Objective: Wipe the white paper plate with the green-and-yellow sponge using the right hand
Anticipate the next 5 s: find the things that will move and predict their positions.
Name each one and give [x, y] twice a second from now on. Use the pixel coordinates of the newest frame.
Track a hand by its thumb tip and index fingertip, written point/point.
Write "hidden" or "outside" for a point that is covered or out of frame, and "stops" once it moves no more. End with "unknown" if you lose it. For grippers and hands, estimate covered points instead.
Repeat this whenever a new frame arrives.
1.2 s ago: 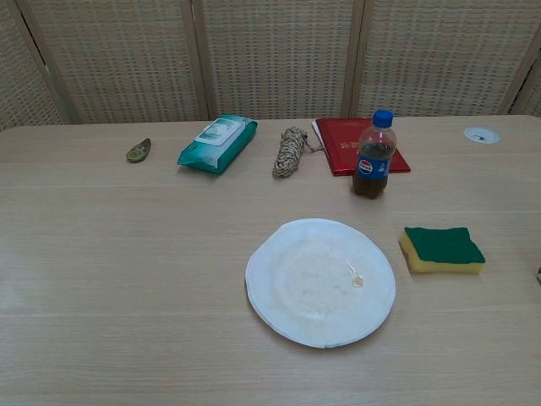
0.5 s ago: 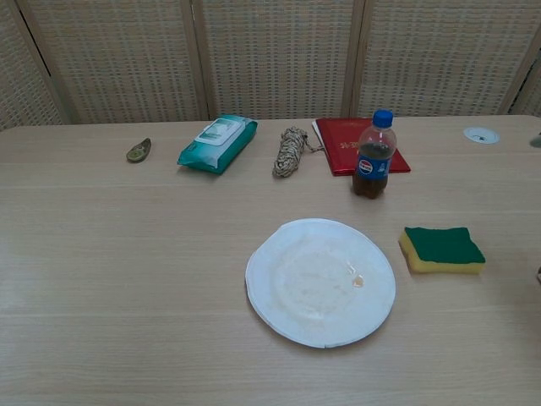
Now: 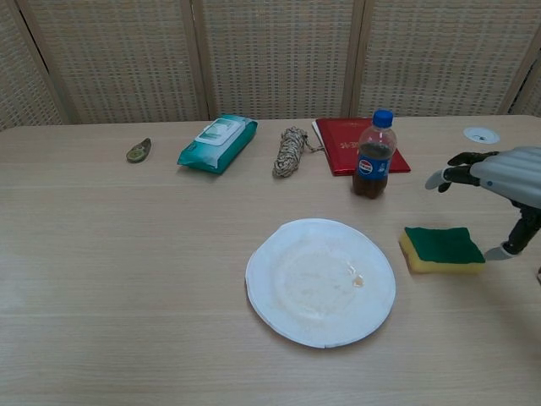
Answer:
green-and-yellow sponge: [441, 250] [441, 250] [439, 247] [396, 232] [341, 255] [320, 275] [329, 280] [335, 284] [333, 260] [337, 257] [347, 274]
white paper plate: [320, 282] [320, 282] [320, 282] [320, 282] [320, 282] [320, 282] [323, 283] [331, 283] [333, 282] [331, 282] [339, 285]
right robot hand: [484, 256]/[426, 187] [454, 273]/[399, 215] [432, 259]/[402, 227] [386, 241]/[363, 203] [331, 265]/[306, 228] [311, 285]/[287, 250] [318, 289]/[296, 255] [323, 293]/[303, 263] [319, 267]/[300, 238] [324, 264]/[306, 236] [332, 283]/[315, 256]

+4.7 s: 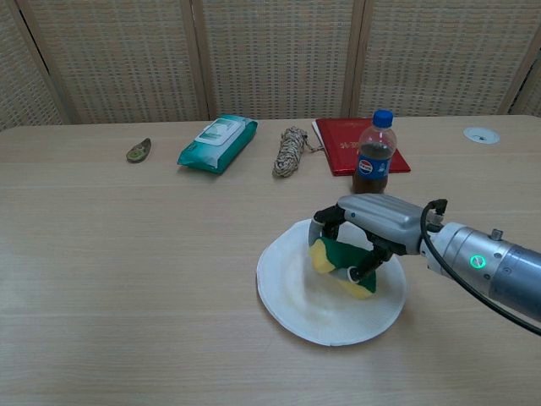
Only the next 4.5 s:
green-and-yellow sponge: [343, 266] [350, 278] [347, 262] [354, 241] [356, 264] [358, 276] [355, 243] [388, 215] [411, 220] [412, 226]
white paper plate: [331, 282] [344, 287] stops
right robot hand: [330, 273]/[312, 246] [334, 289]/[317, 263] [331, 270]/[314, 243] [335, 247]/[321, 220] [339, 271]/[324, 243] [341, 284]/[325, 258] [337, 251]/[322, 224] [369, 224]/[354, 199] [411, 235]/[380, 185] [489, 218]/[449, 127]

